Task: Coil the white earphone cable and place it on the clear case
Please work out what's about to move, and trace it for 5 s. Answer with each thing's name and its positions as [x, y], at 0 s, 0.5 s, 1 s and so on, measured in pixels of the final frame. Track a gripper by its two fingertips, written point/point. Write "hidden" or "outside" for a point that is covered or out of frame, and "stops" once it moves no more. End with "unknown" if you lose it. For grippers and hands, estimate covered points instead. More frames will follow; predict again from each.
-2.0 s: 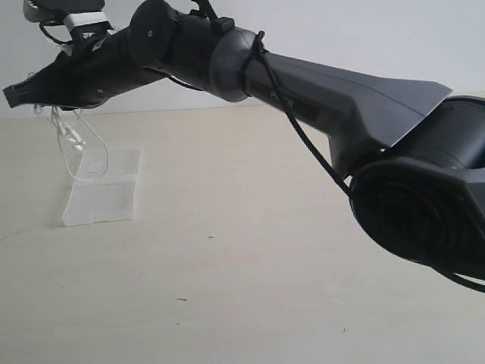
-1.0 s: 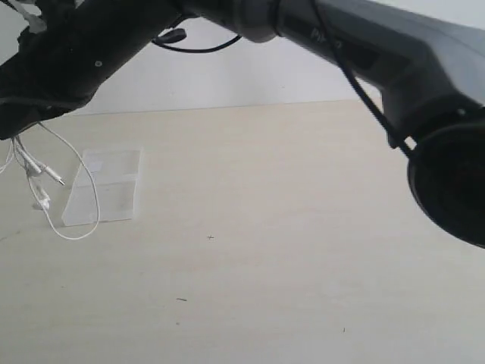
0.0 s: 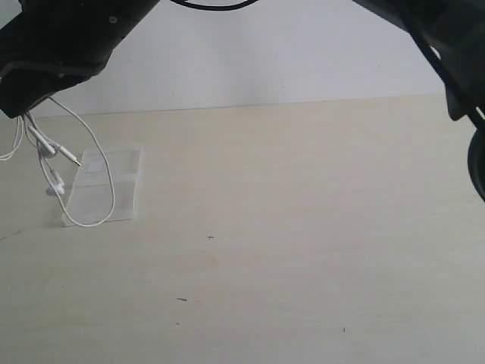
white earphone cable: [53, 158] [45, 158] [37, 159] [30, 160] [24, 162] [33, 156] [53, 146] [73, 136] [80, 137] [90, 155] [100, 172]
robot's left gripper: outside outside/[11, 166] outside/[43, 158] outside/[55, 157] outside/[52, 154] [15, 127]/[29, 137] outside/[52, 153] outside/[49, 143] outside outside outside
robot's right gripper: [7, 107]/[8, 106] [7, 107]/[9, 106] outside outside outside outside outside [45, 103]/[46, 103] [52, 84]/[53, 84] [76, 113]/[77, 113] [90, 141]/[91, 141]

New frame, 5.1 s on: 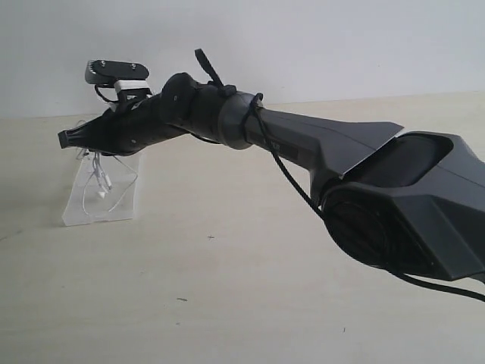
white earphone cable: [102, 176] [105, 191] [106, 193] [107, 195] [106, 189] [109, 187] [112, 187] stops
robot's right gripper: [91, 144]/[93, 144] [101, 172]/[102, 172] [99, 183]/[124, 178] [89, 178]/[132, 172] [91, 131]/[129, 126] [102, 140]/[129, 136] [134, 125]/[135, 125] [116, 113]/[117, 113] [172, 151]/[172, 150] [328, 214]/[328, 214] [424, 281]/[424, 281]

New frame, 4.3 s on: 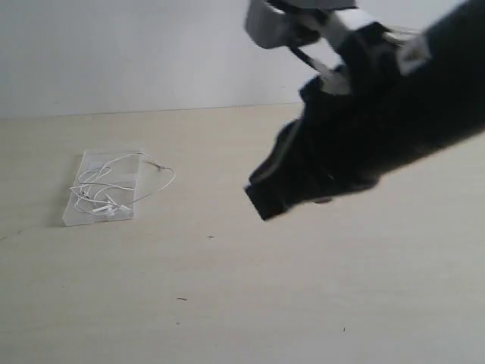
robot's right gripper: [253, 184]/[253, 184] [416, 280]/[416, 280] [424, 282]/[424, 281] [425, 283]/[425, 283] [425, 283]/[425, 283] [424, 278]/[424, 278] [424, 276]/[424, 276] outside outside outside outside

